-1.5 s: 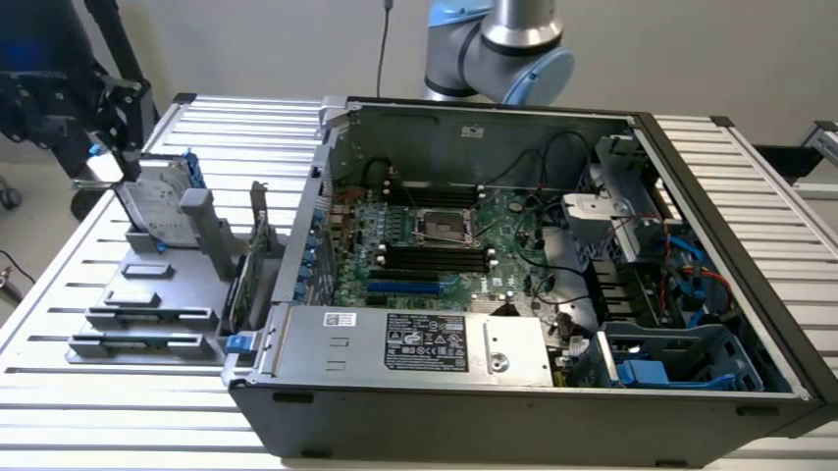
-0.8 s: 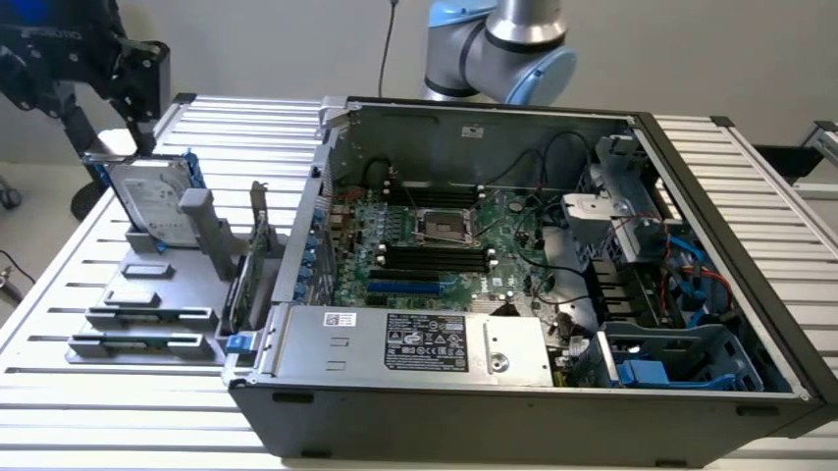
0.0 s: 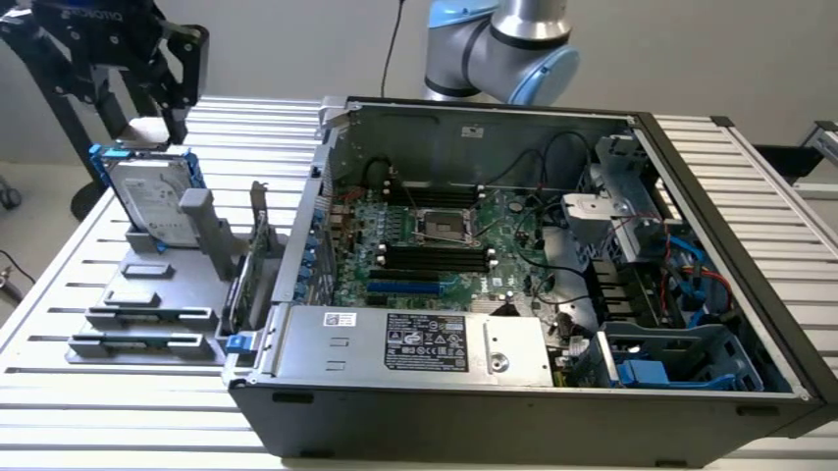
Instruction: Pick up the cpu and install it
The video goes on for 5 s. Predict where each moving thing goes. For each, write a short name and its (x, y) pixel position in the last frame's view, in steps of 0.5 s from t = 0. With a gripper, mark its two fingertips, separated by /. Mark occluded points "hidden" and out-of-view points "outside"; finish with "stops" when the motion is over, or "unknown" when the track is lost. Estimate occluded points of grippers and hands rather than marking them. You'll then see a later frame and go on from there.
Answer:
silver square CPU: (147, 132) (173, 134) (200, 136) (227, 139) (252, 139) (277, 140) (302, 140) (327, 140) (352, 140) (376, 145) (398, 148)
gripper: (179, 139)/(126, 136) (204, 140)/(152, 137) (231, 143)/(180, 139) (258, 145)/(208, 141) (282, 145)/(233, 141) (307, 145)/(259, 142) (330, 145)/(283, 142) (354, 146)/(308, 142) (377, 147)/(332, 144) (400, 151)/(355, 148) (421, 154)/(378, 151)

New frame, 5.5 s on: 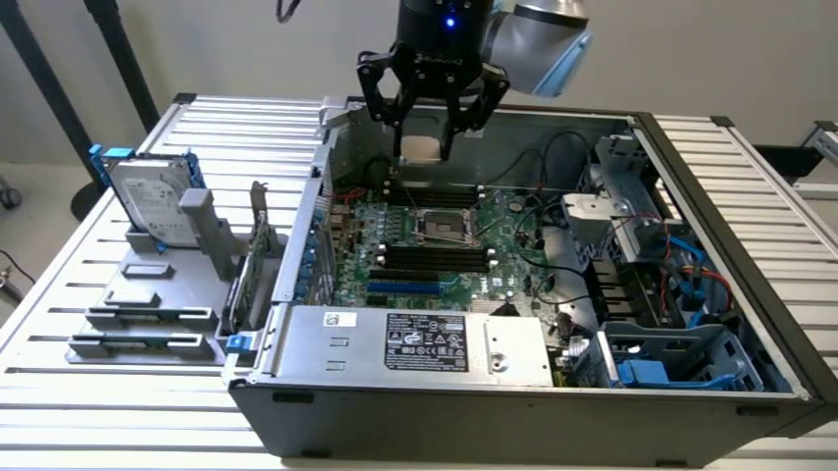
silver square CPU: (420, 149) (427, 148) (434, 147) (441, 146) (448, 144) stops
gripper: (441, 156)/(400, 153) (456, 156)/(417, 153) (463, 153)/(426, 150) stops

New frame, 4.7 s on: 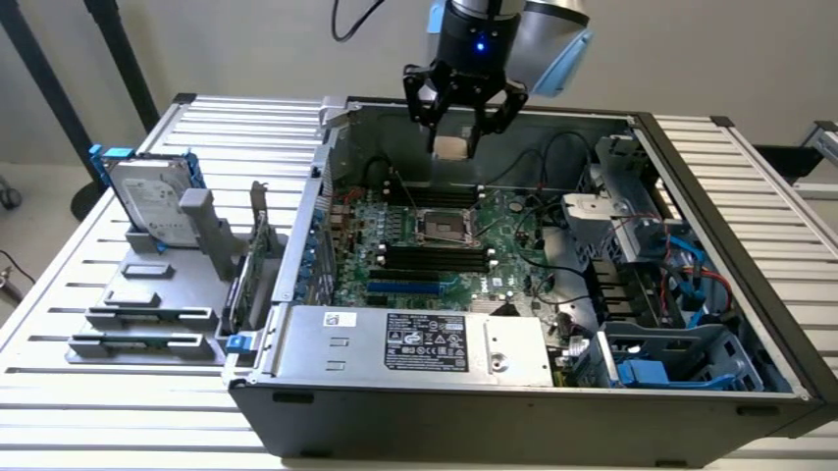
gripper: (467, 155)/(432, 150) (467, 156)/(432, 150) (467, 158)/(433, 149) (467, 160)/(434, 149) (468, 161)/(436, 149) (468, 163)/(437, 150) (468, 165)/(438, 150) (468, 167)/(440, 151) (467, 170)/(442, 152) stops

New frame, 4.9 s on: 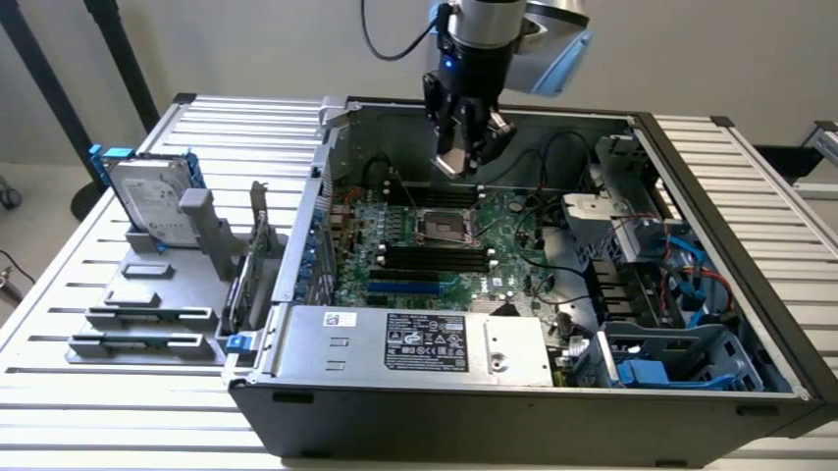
silver square CPU: (452, 162) (452, 165) (452, 168) (452, 172) (452, 175) (451, 178) (451, 181) (450, 184) (449, 187) (448, 189) (447, 194)
gripper: (467, 175)/(445, 155) (466, 179)/(447, 158) (465, 182)/(449, 161) (465, 186)/(451, 164) (464, 190)/(453, 167) (462, 195)/(454, 172) (461, 198)/(454, 175) (457, 200)/(450, 177) (455, 201)/(450, 178) (453, 204)/(449, 180) (450, 208)/(446, 184)

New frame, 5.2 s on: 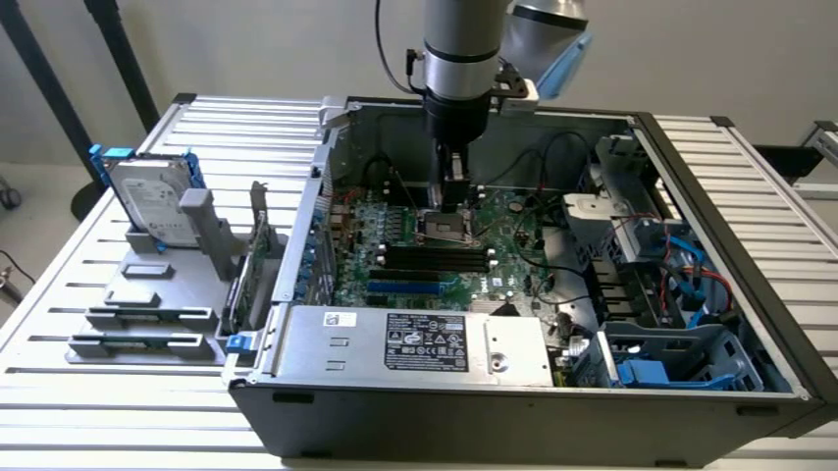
silver square CPU: (446, 196) (446, 204) (445, 209) (445, 212) (445, 216) (445, 218) stops
gripper: (448, 210)/(445, 187) (448, 217)/(445, 193) (448, 223)/(446, 199) (447, 225)/(445, 201) (447, 229)/(445, 205) (446, 232)/(445, 208) stops

